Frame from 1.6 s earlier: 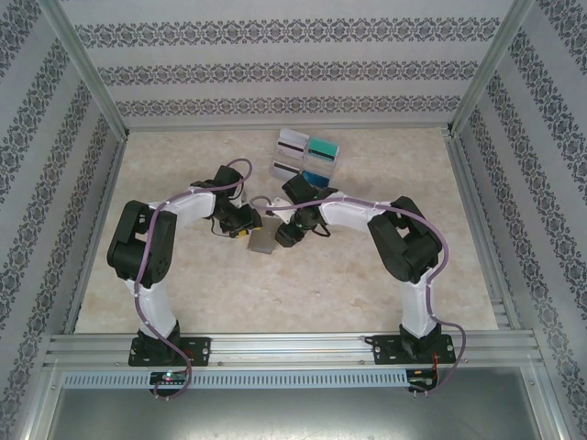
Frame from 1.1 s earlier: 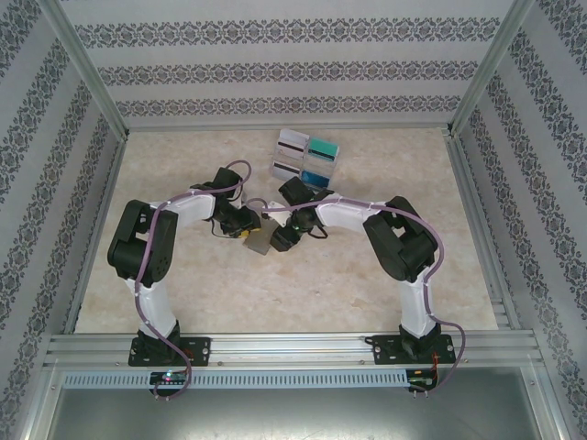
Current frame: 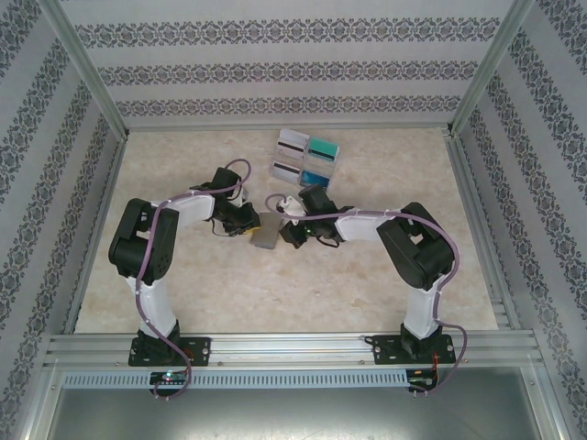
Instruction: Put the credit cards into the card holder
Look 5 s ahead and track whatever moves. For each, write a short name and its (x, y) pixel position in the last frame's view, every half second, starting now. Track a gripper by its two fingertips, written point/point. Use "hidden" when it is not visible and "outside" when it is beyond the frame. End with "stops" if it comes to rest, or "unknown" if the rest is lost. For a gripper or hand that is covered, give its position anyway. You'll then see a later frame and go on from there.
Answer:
grey card holder: (268, 230) (272, 225) (275, 220) (281, 221) (283, 221) (283, 222) (284, 222) (291, 221) (306, 221) (308, 230) (297, 239)
robot's left gripper: (256, 229)/(259, 228) (256, 228)/(259, 226) (255, 229)/(258, 227) (255, 229)/(258, 227) (247, 229)/(249, 227) (260, 207)/(265, 205) (267, 225)/(271, 224) (267, 226)/(269, 225) (246, 221)/(253, 219) (230, 223)/(237, 220) (232, 222)/(238, 220)
robot's right gripper: (282, 233)/(283, 233) (281, 222)/(281, 222) (276, 210)/(277, 210) (274, 220)/(278, 218) (275, 219)/(286, 214) (292, 210)/(304, 210) (281, 217)/(293, 220) (276, 221)/(278, 222) (305, 209)/(309, 207) (301, 232)/(308, 224) (291, 229)/(310, 220)

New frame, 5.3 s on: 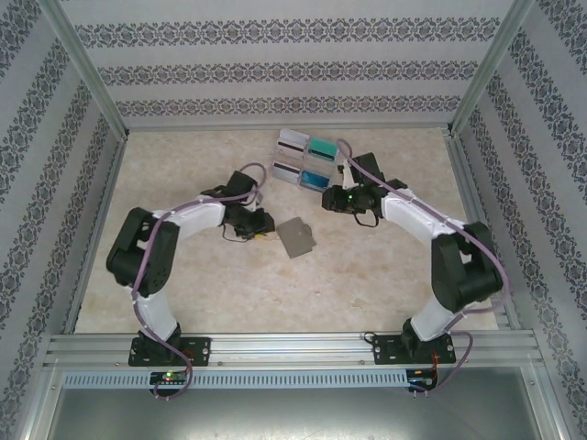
grey card holder: (296, 237) (293, 238) (290, 238) (291, 238) (289, 238) (289, 236) (289, 236) (289, 236) (287, 234) (285, 232) (283, 230)
robot's left gripper: (265, 233)/(272, 231) (278, 230)/(287, 227) (276, 228)/(287, 224) (270, 227)/(282, 226) (269, 239)/(281, 239) (274, 239)/(283, 238) (275, 239)/(283, 238) (275, 239)/(283, 238) (275, 238)/(283, 238) (274, 238)/(282, 237) (267, 232)/(278, 230)
robot's right gripper: (324, 203)/(333, 204) (307, 224)/(314, 228) (298, 230)/(305, 234) (307, 232)/(314, 234) (299, 240)/(305, 243) (296, 236)/(302, 238) (292, 233)/(300, 237) (293, 233)/(300, 237) (293, 233)/(299, 237) (292, 233)/(297, 236) (287, 228)/(297, 232)

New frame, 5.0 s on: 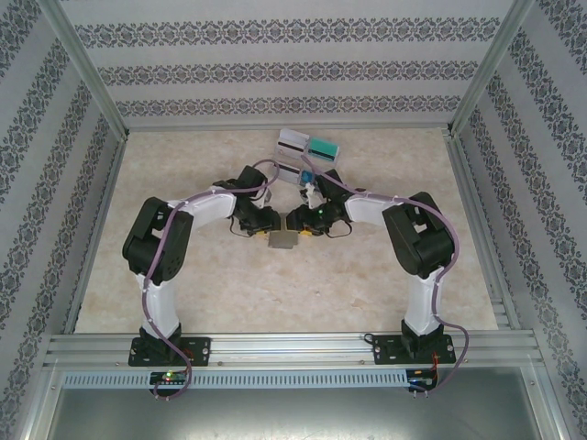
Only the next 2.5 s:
robot's left gripper: (266, 232)/(277, 230) (208, 205)/(233, 198) (154, 225)/(185, 212) (151, 226)/(183, 217) (173, 207)/(205, 206) unknown
robot's right gripper: (287, 228)/(297, 231) (337, 196)/(356, 193) (399, 202)/(429, 209) (388, 204)/(419, 208) (383, 200)/(414, 202) unknown

